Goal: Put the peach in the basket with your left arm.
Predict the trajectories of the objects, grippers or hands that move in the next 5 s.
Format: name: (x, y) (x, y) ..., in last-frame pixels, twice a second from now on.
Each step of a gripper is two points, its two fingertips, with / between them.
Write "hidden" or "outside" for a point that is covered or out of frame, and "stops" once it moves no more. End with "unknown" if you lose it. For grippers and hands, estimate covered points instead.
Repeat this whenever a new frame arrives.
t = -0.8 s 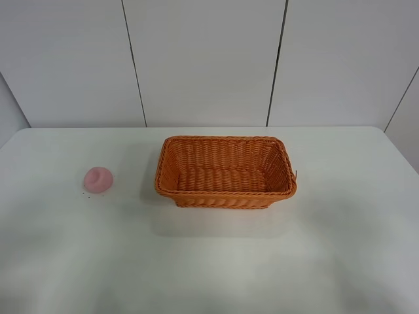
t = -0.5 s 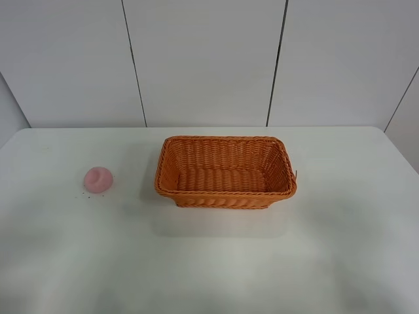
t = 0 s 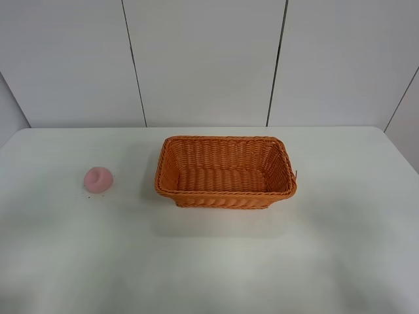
pink peach: (98, 180) (98, 180) (98, 180) (98, 180) (98, 180) (97, 179) (104, 169) (123, 148) (152, 134) (215, 159) (216, 174)
black gripper: outside outside (40, 150)/(78, 151) (73, 167)/(104, 168) (80, 175)/(110, 175) (85, 178)/(106, 180) (98, 168)/(106, 173) (117, 146)/(125, 152) (146, 132)/(153, 138) (211, 157)/(217, 163) (209, 168)/(224, 175)

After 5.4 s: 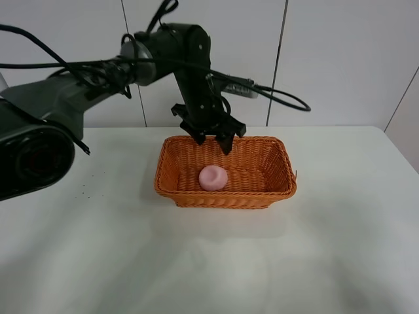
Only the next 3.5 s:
black gripper: (200, 144)/(227, 154) (146, 124)/(172, 129) (90, 122)/(116, 122) (59, 134)/(89, 133) (35, 148)/(69, 147) outside outside outside

